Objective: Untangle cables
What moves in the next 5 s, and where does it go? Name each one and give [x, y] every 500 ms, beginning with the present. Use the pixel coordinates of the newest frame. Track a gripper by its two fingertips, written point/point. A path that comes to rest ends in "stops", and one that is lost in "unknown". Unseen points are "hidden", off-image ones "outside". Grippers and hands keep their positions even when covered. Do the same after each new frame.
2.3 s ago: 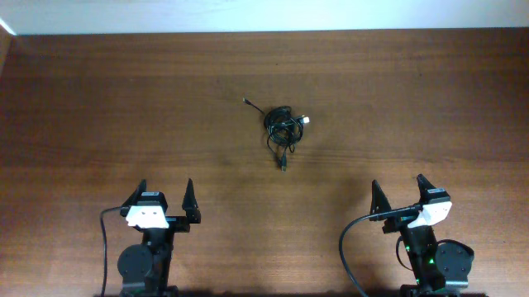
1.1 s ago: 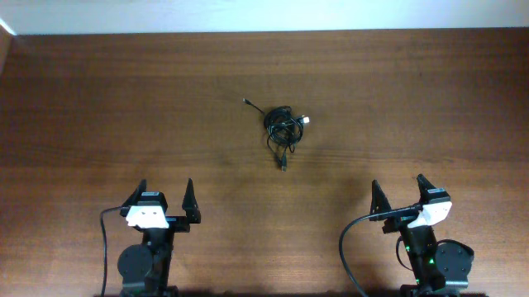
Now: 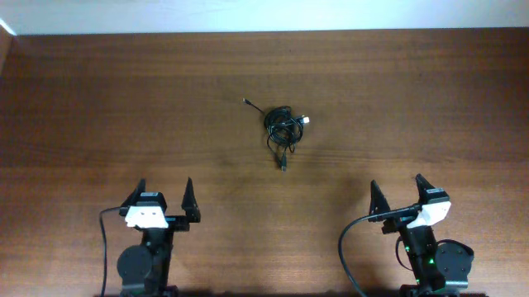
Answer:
tangled black cable bundle: [282, 130] [282, 130] [282, 130] [282, 130] [282, 130] [284, 128] [292, 100] [299, 94] [295, 101] [299, 100] [288, 89]
robot's left gripper: [145, 181]/[189, 180] [163, 162]/[209, 179] [173, 100]/[214, 112] [254, 89]/[278, 109] [272, 95]/[288, 113] [276, 105]/[286, 117] [278, 88]/[278, 88] [285, 88]/[285, 88] [293, 97]/[293, 97] [298, 98]/[298, 98] [271, 88]/[271, 88]
robot's right gripper: [374, 182]/[415, 176] [354, 199]/[389, 177] [360, 176]/[392, 166] [346, 146]/[372, 152] [345, 146]/[372, 153] [346, 145]/[373, 152] [338, 126]/[359, 134] [308, 97]/[317, 106] [286, 96]/[295, 105] [299, 89]/[300, 91] [294, 98]/[294, 98]

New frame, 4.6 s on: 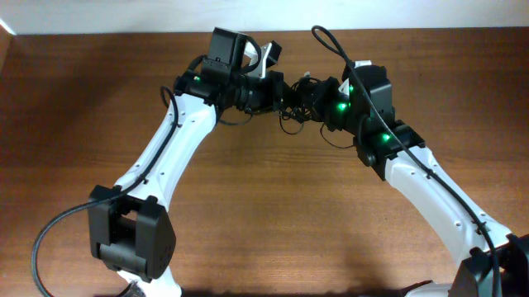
tangled black cable bundle: [300, 99] [286, 87] [279, 98] [290, 125] [309, 125] [298, 124] [267, 110] [276, 103] [283, 99] [289, 105] [270, 102]
robot's left gripper: [298, 97]/[298, 97] [267, 88]/[267, 88] [277, 86]/[277, 86] [277, 104]/[277, 104] [293, 105]/[293, 105] [247, 83]/[247, 83] [273, 84]/[273, 84] [281, 73]/[281, 73] [259, 63]/[259, 63] [283, 69]/[283, 69] [259, 39]/[259, 39]
robot's right gripper: [300, 90]/[300, 90] [299, 115]/[299, 115] [305, 135]/[317, 139] [305, 122]/[325, 123] [306, 108]/[322, 111] [379, 123]/[382, 125] [321, 115]/[340, 123] [290, 110]/[307, 126] [285, 105]/[298, 122] [276, 104]/[291, 122] [272, 116]/[273, 116]

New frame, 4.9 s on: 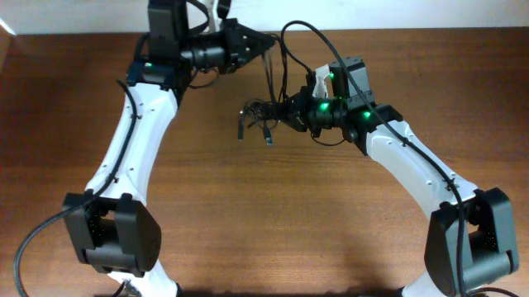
tangled black cable bundle: [266, 100] [283, 111] [266, 123] [289, 123] [307, 130] [299, 135] [281, 134] [276, 123] [278, 112] [269, 139] [275, 132]
robot's left gripper: [272, 40]/[272, 40] [241, 84]/[241, 84] [258, 112]/[258, 112] [267, 97]/[267, 97] [295, 93]/[295, 94] [294, 93]/[294, 93] [284, 94]/[284, 94] [244, 91]/[244, 91] [274, 64]/[274, 64] [269, 109]/[291, 110] [227, 84]/[270, 91]
robot's right gripper: [272, 114]/[272, 114] [304, 124]/[305, 124] [353, 113]/[353, 113] [364, 107]/[380, 119] [335, 112]/[358, 118] [312, 129]/[333, 119] [344, 91]/[344, 91] [380, 108]/[387, 111] [303, 115]/[322, 123] [347, 120]/[367, 133] [352, 122]/[372, 134]

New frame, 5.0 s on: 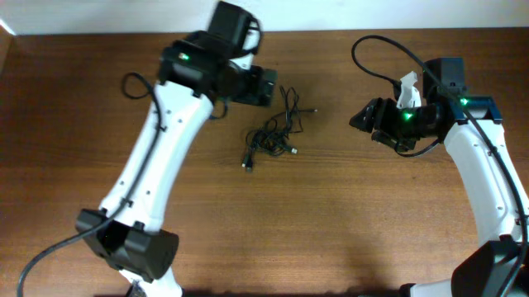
tangled black cable bundle: [275, 132] [275, 132] [276, 133] [277, 133] [278, 134] [278, 134] [274, 132] [274, 123] [287, 113] [289, 106] [288, 101]
robot's left gripper: [227, 84]/[270, 91] [241, 127]/[260, 127] [242, 132]/[254, 133] [249, 142]/[257, 142] [247, 131]/[263, 132] [249, 134]/[262, 135] [249, 143]/[255, 144] [253, 108]/[253, 108] [279, 102]/[279, 102] [287, 92]/[287, 92] [279, 87]/[279, 87]
robot's right gripper: [352, 122]/[372, 134] [353, 122]/[373, 135] [353, 122]/[374, 135] [353, 122]/[374, 135] [354, 122]/[374, 135] [353, 122]/[375, 135] [353, 122]/[375, 135] [291, 116]/[310, 122] [276, 113]/[295, 123] [287, 99]/[304, 109] [294, 90]/[308, 102]

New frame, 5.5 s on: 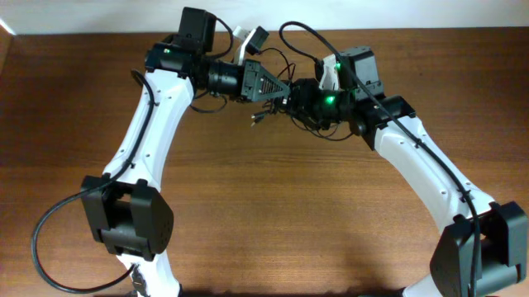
tangled black cable bundle: [289, 100] [339, 98] [309, 134] [264, 157] [264, 157] [264, 157] [274, 116] [291, 113] [287, 101] [280, 111] [274, 133]
robot's left gripper: [288, 90]/[288, 90] [219, 94]/[224, 93] [182, 96]/[205, 93] [220, 93]/[242, 95] [255, 101]/[270, 113] [259, 114]/[268, 123] [266, 82]/[266, 82] [281, 58]/[281, 58] [269, 58]/[269, 58] [232, 65]/[232, 65] [252, 100]/[252, 100]
robot's right gripper: [274, 99]/[286, 109] [329, 97]/[330, 97] [320, 105]/[322, 105] [370, 103]/[399, 124] [370, 108]/[399, 128] [371, 109]/[401, 128] [361, 96]/[390, 112] [303, 83]/[334, 87] [316, 58]/[348, 73] [372, 66]/[394, 89] [367, 104]/[395, 123]

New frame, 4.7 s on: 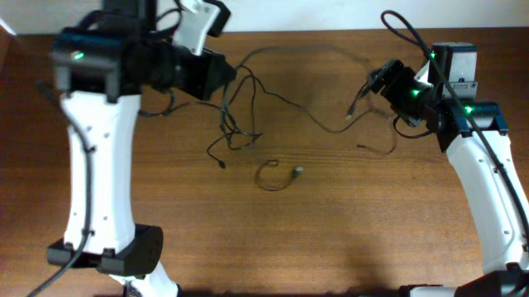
tangled black cable bundle: [277, 118] [273, 144] [260, 144] [260, 144] [260, 143] [260, 132] [268, 109] [272, 100] [274, 105] [275, 109] [264, 109]
robot's left gripper: [235, 74]/[235, 74] [236, 105]/[264, 116] [228, 97]/[257, 111] [200, 104]/[225, 112] [215, 108]/[225, 113] [219, 103]/[219, 103] outside outside outside outside outside
robot's right gripper: [370, 77]/[393, 99] [367, 109]/[398, 127] [368, 111]/[400, 129] [367, 111]/[400, 129] [367, 112]/[400, 129] [367, 112]/[400, 129] [367, 113]/[400, 130] [346, 108]/[372, 120] [284, 101]/[307, 104] [255, 79]/[276, 93] [244, 107]/[267, 124]

